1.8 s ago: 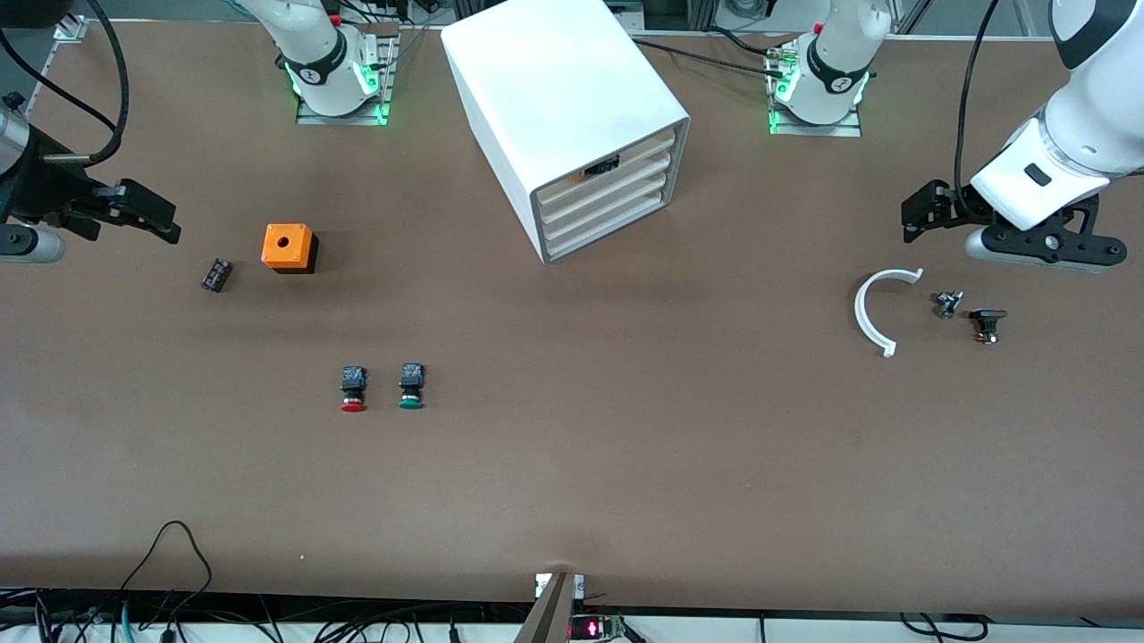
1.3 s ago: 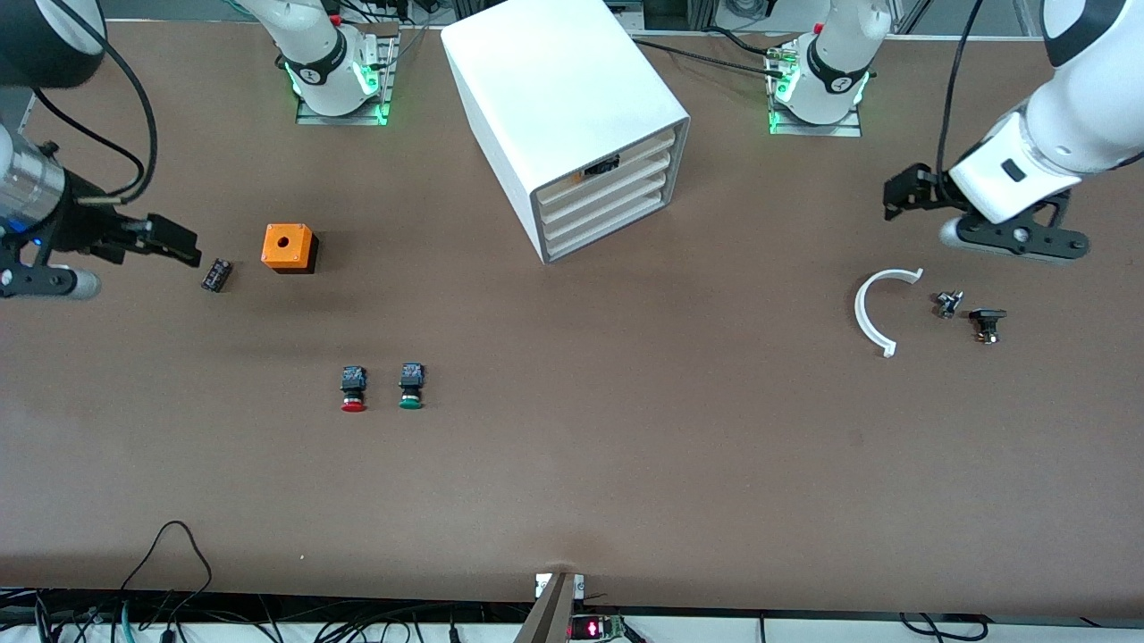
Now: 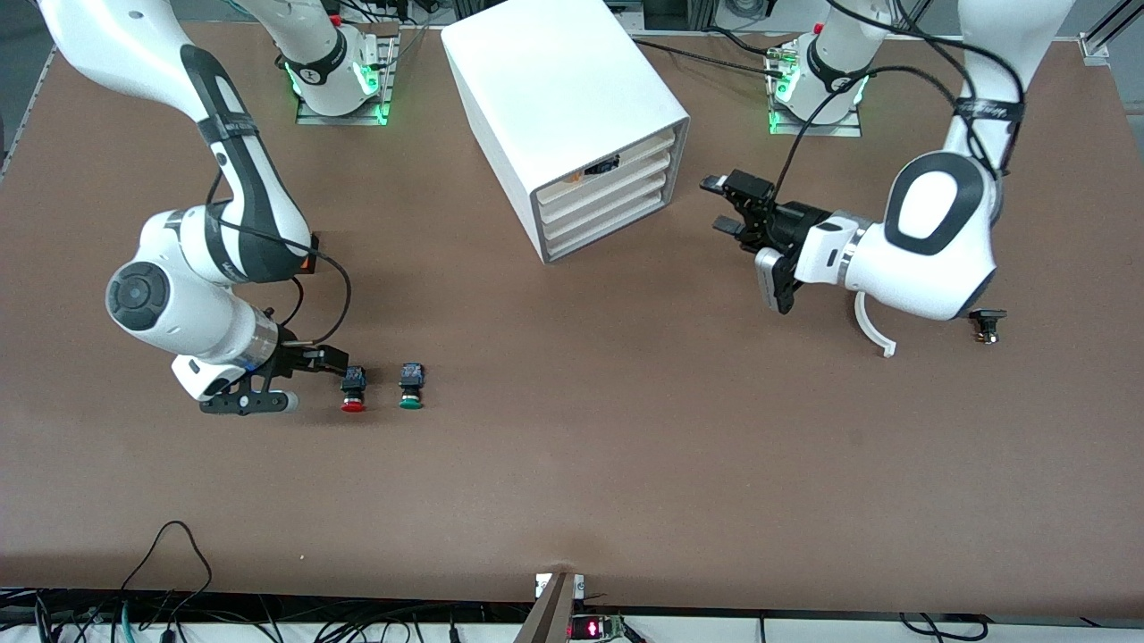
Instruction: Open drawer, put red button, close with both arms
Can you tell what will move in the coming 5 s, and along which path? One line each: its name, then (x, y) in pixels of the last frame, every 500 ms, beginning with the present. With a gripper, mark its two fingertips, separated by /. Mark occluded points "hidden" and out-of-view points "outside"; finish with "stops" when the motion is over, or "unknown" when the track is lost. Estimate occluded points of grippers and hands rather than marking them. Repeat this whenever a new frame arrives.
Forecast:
red push button: (354, 388) (354, 388) (354, 388) (354, 388) (353, 388) (347, 391) (328, 389) (332, 375) (392, 357) (475, 333) (556, 295)
white drawer: (570, 121) (570, 121) (570, 121) (570, 121) (570, 121) (572, 126) (581, 145) (595, 173) (608, 198) stops
robot's left gripper: (702, 183)/(713, 220) (664, 192)/(666, 222) (647, 185)/(647, 212) (629, 176)/(630, 195) (624, 177)/(625, 182) (625, 179)/(625, 184) (635, 199)/(635, 204) (658, 235)/(658, 239) (668, 253)/(668, 258) (679, 251)/(683, 272) (725, 269)/(749, 289)
robot's right gripper: (290, 373)/(340, 372) (313, 383)/(360, 381) (328, 382)/(372, 380) (343, 382)/(367, 381) (345, 383)/(364, 382) (341, 386)/(361, 385) (320, 381)/(341, 380) (315, 362)/(338, 367) (391, 336)/(412, 348) (479, 318)/(497, 336) (569, 279)/(583, 299)

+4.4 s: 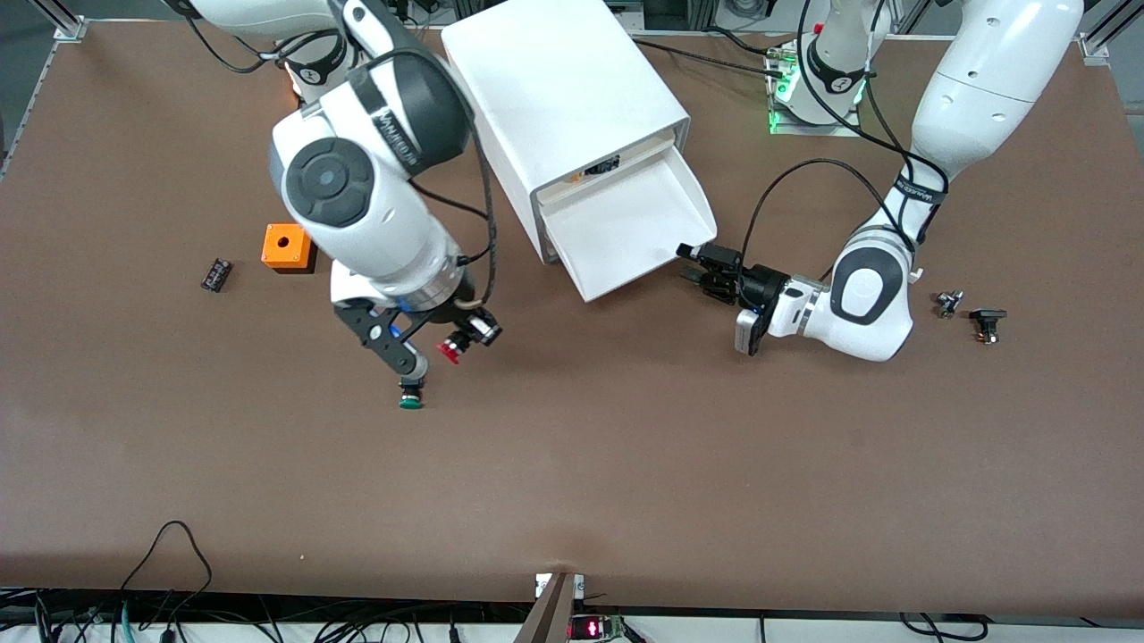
red push button: (465, 338) (550, 300) (602, 261) (632, 249) (638, 251) (636, 254) (636, 254) (635, 251) (630, 246) (626, 240) (617, 225)
white drawer: (608, 198) (608, 198) (608, 198) (608, 198) (608, 198) (608, 198) (608, 198) (606, 196) (603, 190) (600, 185) (593, 169)
robot's left gripper: (677, 250)/(680, 269) (717, 266)/(737, 285) (777, 299)/(820, 311) (812, 317)/(869, 316) (827, 328)/(886, 323) (824, 331)/(882, 322) (776, 347)/(828, 333) (698, 332)/(740, 314) (650, 300)/(691, 281) (636, 281)/(679, 262) (616, 259)/(659, 242)
robot's right gripper: (468, 320)/(487, 337) (557, 287)/(572, 306) (621, 240)/(633, 259) (637, 237)/(645, 256) (642, 242)/(650, 260) (638, 233)/(653, 269) (628, 235)/(644, 281) (562, 255)/(581, 308) (490, 279)/(525, 326) (398, 327)/(447, 351) (323, 349)/(374, 358)

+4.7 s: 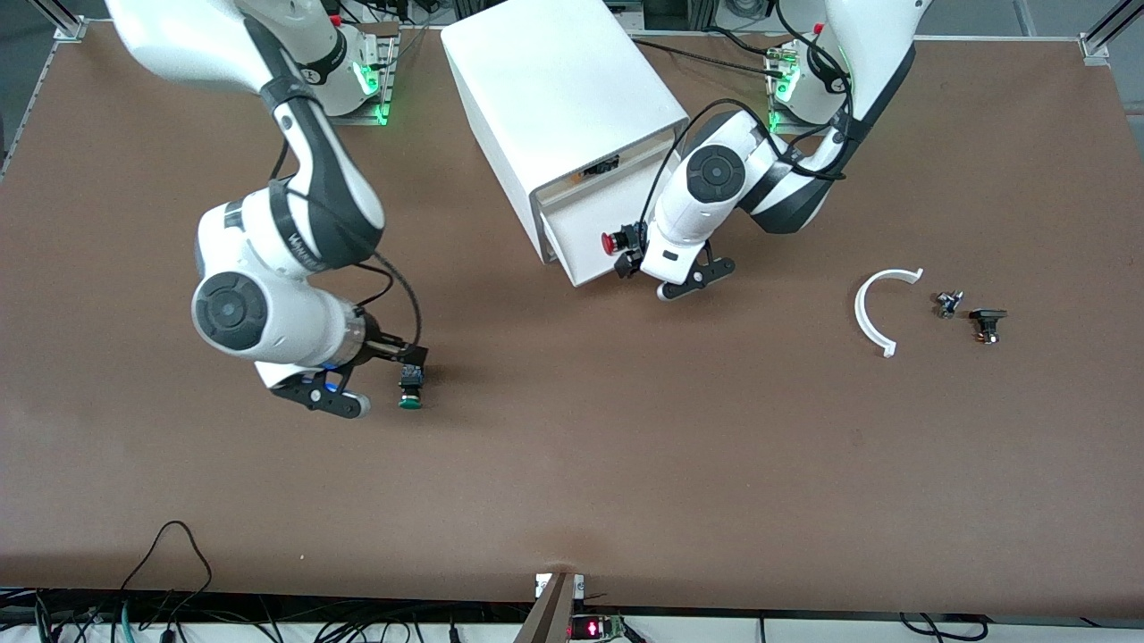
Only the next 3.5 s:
red push button: (624, 238) (612, 216) (600, 194) (595, 186) stops
white drawer: (599, 182) (588, 159) (577, 135) (571, 125) stops
robot's left gripper: (628, 273)/(671, 254) (605, 247)/(648, 230) (595, 231)/(639, 216) (586, 217)/(630, 203) (585, 216)/(629, 202) (625, 247)/(675, 241) (707, 278)/(765, 281) (848, 273)/(914, 283)
robot's right gripper: (364, 338)/(416, 355) (290, 356)/(342, 362) (226, 345)/(280, 347) (166, 302)/(229, 304) (131, 261)/(197, 263) (125, 247)/(193, 249) (109, 247)/(181, 249) (103, 248)/(176, 249)

